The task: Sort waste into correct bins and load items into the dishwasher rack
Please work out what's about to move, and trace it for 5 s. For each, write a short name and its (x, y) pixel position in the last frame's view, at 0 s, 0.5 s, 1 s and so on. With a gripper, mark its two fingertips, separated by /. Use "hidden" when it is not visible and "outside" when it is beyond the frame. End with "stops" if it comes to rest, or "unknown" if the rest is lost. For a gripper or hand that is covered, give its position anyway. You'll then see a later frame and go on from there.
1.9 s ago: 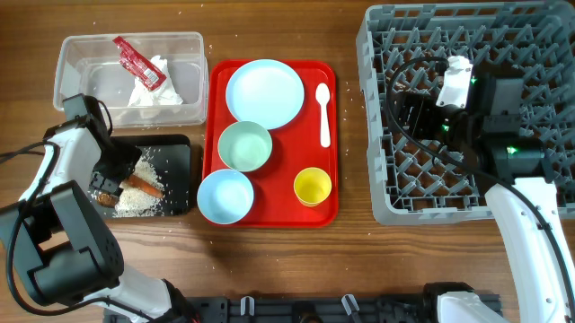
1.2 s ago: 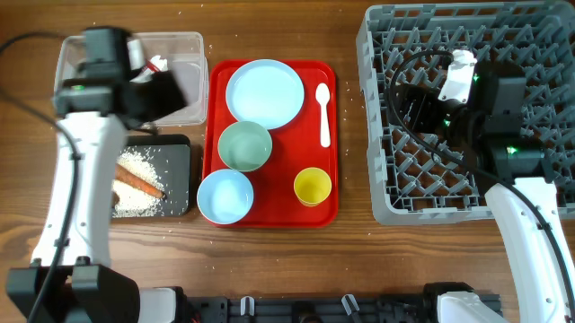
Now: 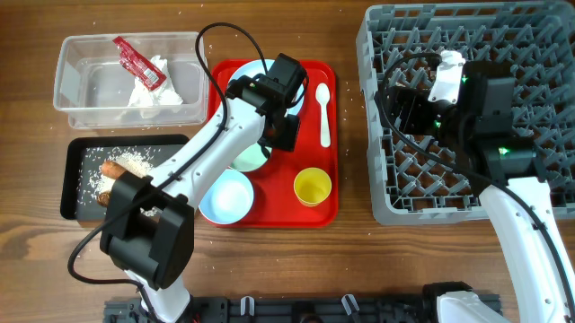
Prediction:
pale green bowl: (244, 146) (244, 146) (246, 147) (248, 147) (250, 147) (250, 147) (246, 144) (332, 73) (386, 45) (425, 24) (407, 40)
robot's left gripper: (264, 135)/(288, 141) (263, 136)/(285, 139) (206, 118)/(235, 108) (129, 121)/(162, 96) (124, 123)/(161, 95) stops
robot's right gripper: (377, 95)/(417, 99) (377, 96)/(416, 100) (313, 106)/(342, 107) (253, 140)/(272, 141) (254, 137)/(274, 139) (273, 144)/(280, 145) (274, 142)/(274, 142) (366, 71)/(366, 71) outside (435, 16)/(435, 16) (391, 36)/(402, 28)

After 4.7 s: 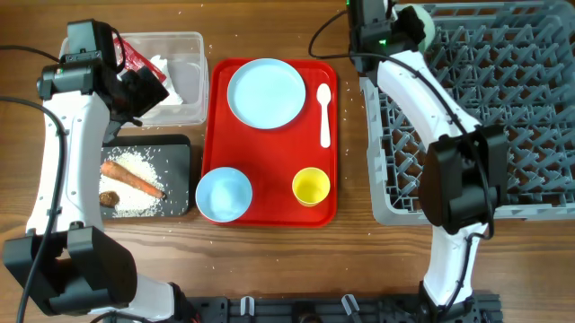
pale green bowl: (415, 28) (402, 48) (392, 65) stops
light blue bowl: (224, 194) (224, 194) (224, 194) (223, 194) (222, 193) hidden hidden hidden hidden hidden (417, 104)
robot's right gripper: (421, 24)/(421, 24) (354, 46)/(374, 28) (263, 112)/(284, 104) (236, 184)/(256, 181) (244, 184)/(252, 183) (248, 184)/(248, 184) (382, 88)/(382, 88) (465, 97)/(465, 97) (443, 82)/(443, 82) (443, 84)/(443, 84) (418, 95)/(421, 93)

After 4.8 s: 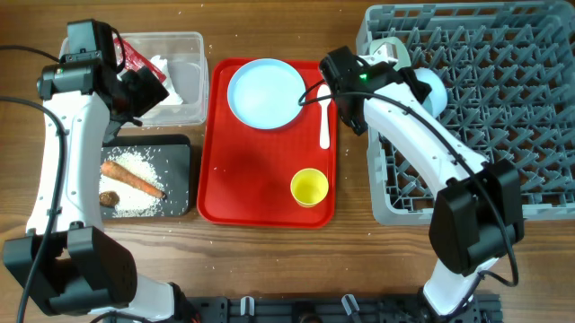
light blue bowl: (425, 93) (405, 119) (397, 129) (397, 129) hidden (397, 129) hidden (397, 129) stops
light blue plate: (266, 93) (266, 93) (266, 93) (266, 93) (266, 93) (267, 94) (270, 107) (283, 98) (365, 56) (437, 53) (448, 64)
robot's right gripper: (428, 89)/(428, 89) (375, 114)/(397, 93) (291, 66)/(325, 54) (304, 108)/(323, 106) (309, 114)/(325, 112) (300, 94)/(314, 91) (307, 108)/(311, 107) (311, 108)/(312, 108) (430, 33)/(431, 33) (513, 40)/(514, 40) (495, 50)/(496, 50)

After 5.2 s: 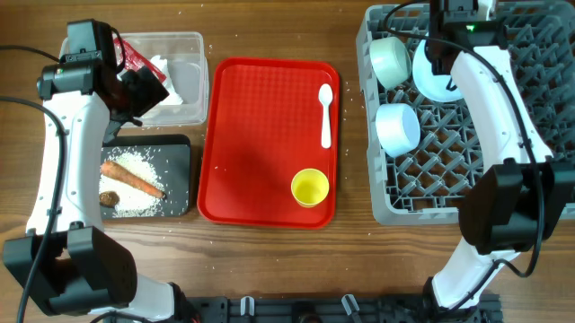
light blue plate: (447, 65) (455, 62) (452, 76) (451, 83) stops
white plastic spoon: (325, 114) (325, 114) (325, 114) (325, 114) (325, 114) (325, 111) (325, 107) (356, 105) (480, 120) (464, 166) (451, 180)
robot's right gripper: (500, 49)/(501, 49) (507, 42)/(508, 42) (460, 40)/(504, 28) (320, 68)/(355, 61) (304, 111)/(327, 108) (313, 110)/(329, 109) (321, 112)/(322, 112) (336, 82)/(339, 82) (491, 120)/(494, 122) (465, 151)/(475, 162) (433, 114)/(452, 125)

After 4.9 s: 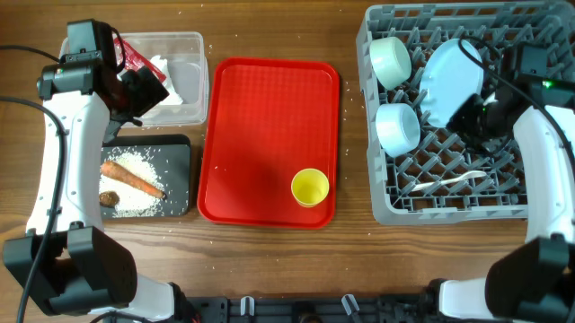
yellow cup: (310, 188) (310, 188) (310, 188) (310, 187) (312, 166) (311, 93) (307, 74) (306, 74) (309, 69) (360, 85) (403, 129)
robot's left gripper: (120, 124)/(159, 96) (118, 109)/(156, 81) (241, 124)/(278, 129) (286, 171)/(308, 184) (297, 177)/(297, 177) (290, 85)/(290, 85) (291, 77)/(291, 77) (291, 76)/(291, 76) (291, 76)/(291, 76) (287, 79)/(292, 77) (241, 81)/(265, 82)
robot's right gripper: (448, 126)/(465, 139) (408, 105)/(433, 112) (440, 95)/(474, 108) (439, 99)/(474, 111) (439, 100)/(474, 112) (357, 66)/(379, 60) (329, 70)/(341, 54) (323, 86)/(324, 66) (313, 88)/(313, 70) (374, 73)/(387, 73) (422, 156)/(452, 164)

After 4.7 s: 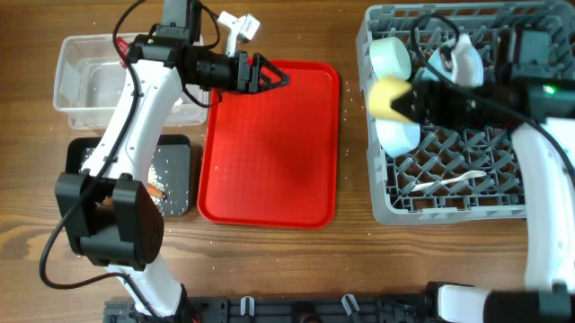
yellow cup: (393, 99) (410, 149) (408, 183) (404, 187) stops
robot's left gripper: (268, 81)/(284, 80) (235, 81)/(259, 82) (225, 80)/(262, 83) (225, 80)/(262, 83) (225, 80)/(262, 83) (224, 80)/(262, 83) (224, 80)/(262, 83) (224, 80)/(262, 83) (217, 80)/(256, 84) (153, 89)/(206, 97) (135, 148)/(184, 146)
robot's right gripper: (397, 110)/(420, 115) (421, 168)/(451, 178) (400, 174)/(436, 185) (403, 163)/(453, 177) (425, 100)/(484, 107) (418, 145)/(466, 148) (407, 164)/(453, 164) stops

